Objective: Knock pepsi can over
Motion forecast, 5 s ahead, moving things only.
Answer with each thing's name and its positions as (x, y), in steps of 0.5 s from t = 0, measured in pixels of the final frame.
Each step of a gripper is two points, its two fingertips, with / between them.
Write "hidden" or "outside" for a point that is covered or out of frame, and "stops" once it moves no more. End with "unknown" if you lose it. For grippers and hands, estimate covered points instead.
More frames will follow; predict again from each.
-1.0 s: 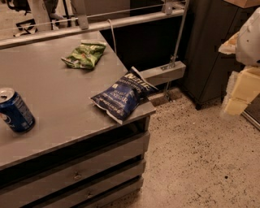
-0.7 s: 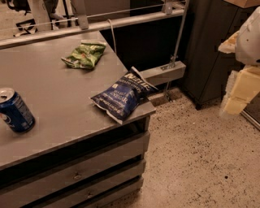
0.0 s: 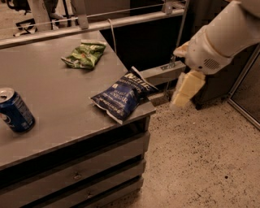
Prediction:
blue Pepsi can: (15, 110) (15, 110) (15, 110) (15, 110) (15, 110) (15, 110) (15, 110) (15, 110) (15, 110) (15, 110) (13, 105)
robot gripper: (175, 108)/(174, 53) (151, 99)/(153, 49) (126, 91)/(131, 45) (105, 86)/(111, 43) (88, 89)/(93, 46) (72, 93)/(76, 50) (56, 101)/(58, 58) (40, 109)/(41, 67) (26, 117)/(27, 73) (16, 121)/(19, 80) (8, 116)/(10, 93)

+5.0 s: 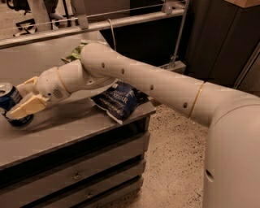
blue Pepsi can: (13, 105) (16, 103) (28, 92) (57, 71) (84, 57) (81, 62) (78, 67) (75, 72) (71, 76) (68, 83) (67, 83)
robot gripper: (8, 116)/(10, 93) (10, 112)/(14, 91) (24, 100)/(27, 80) (54, 79)/(57, 62) (83, 66)/(85, 50) (81, 70)/(83, 54) (79, 75)/(81, 59) (76, 80)/(78, 63) (72, 84)/(74, 67) (74, 96)/(75, 58) (78, 100)/(76, 53)

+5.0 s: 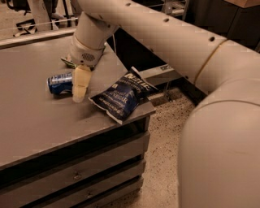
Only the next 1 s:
blue Pepsi can: (67, 83) (68, 79) (67, 76)
robot gripper: (78, 100)/(76, 53) (88, 95)/(83, 48) (105, 84)/(106, 33)

